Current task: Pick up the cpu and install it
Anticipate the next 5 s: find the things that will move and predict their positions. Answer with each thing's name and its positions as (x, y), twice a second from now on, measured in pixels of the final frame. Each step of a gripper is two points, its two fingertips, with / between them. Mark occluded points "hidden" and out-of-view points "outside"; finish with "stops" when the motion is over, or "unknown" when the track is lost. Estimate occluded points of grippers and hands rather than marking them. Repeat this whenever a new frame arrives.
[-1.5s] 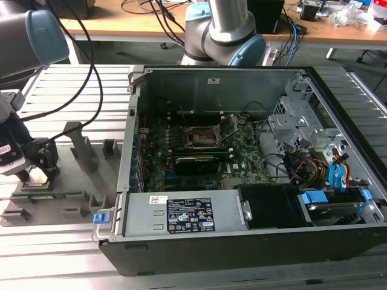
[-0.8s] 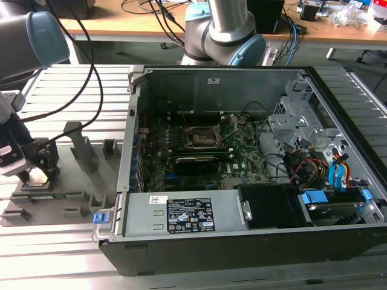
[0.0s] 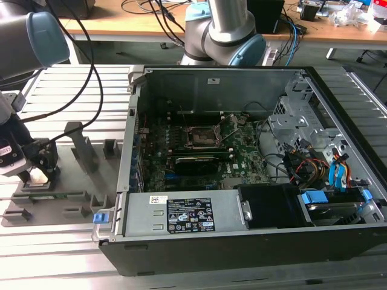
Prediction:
silver square CPU: (38, 176) (38, 176) (38, 176) (38, 176) (37, 176) (36, 175) (34, 172) (32, 169) (29, 166) (27, 163) (25, 160)
gripper: (59, 181)/(37, 183) (59, 181)/(38, 183) (59, 181)/(38, 183) (59, 181)/(38, 183) (59, 181)/(38, 184) (57, 179)/(37, 182) (56, 176)/(35, 179) (54, 173)/(33, 176) (53, 171)/(31, 173) (51, 168)/(29, 171) (50, 166)/(28, 168)

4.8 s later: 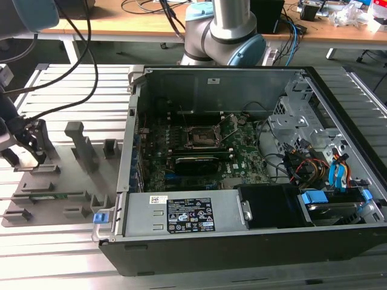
silver square CPU: (25, 161) (24, 158) (22, 156) (20, 153) (18, 150) (15, 147) (13, 143) (10, 139) (7, 134) (4, 129) hidden
gripper: (50, 167)/(28, 169) (49, 165)/(27, 167) (47, 162)/(25, 164) (45, 159)/(22, 161) (44, 157)/(21, 159) (42, 154)/(19, 157) (40, 151)/(16, 153) (37, 147)/(13, 149) (35, 143)/(10, 146) (31, 139)/(6, 142) (29, 135)/(3, 138)

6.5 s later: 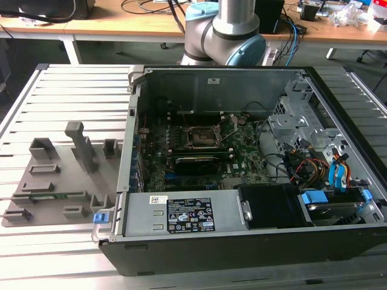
gripper: (17, 117)/outside (12, 111)/outside (8, 104)/outside (3, 97)/outside outside outside outside outside outside (5, 77)/outside (23, 78)/outside

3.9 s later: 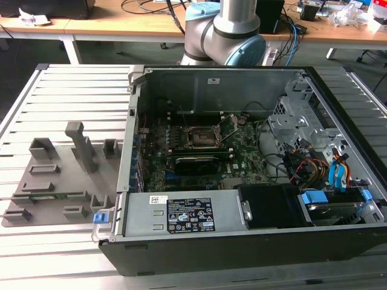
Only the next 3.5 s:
silver square CPU: hidden hidden hidden (13, 57) (32, 57) (54, 58) (75, 58) (92, 60)
gripper: outside (3, 77)/outside (18, 78)/outside (43, 78)/(13, 80) (62, 78)/(32, 80) (77, 77)/(47, 80) (105, 78)/(76, 80) (120, 79)/(91, 81)

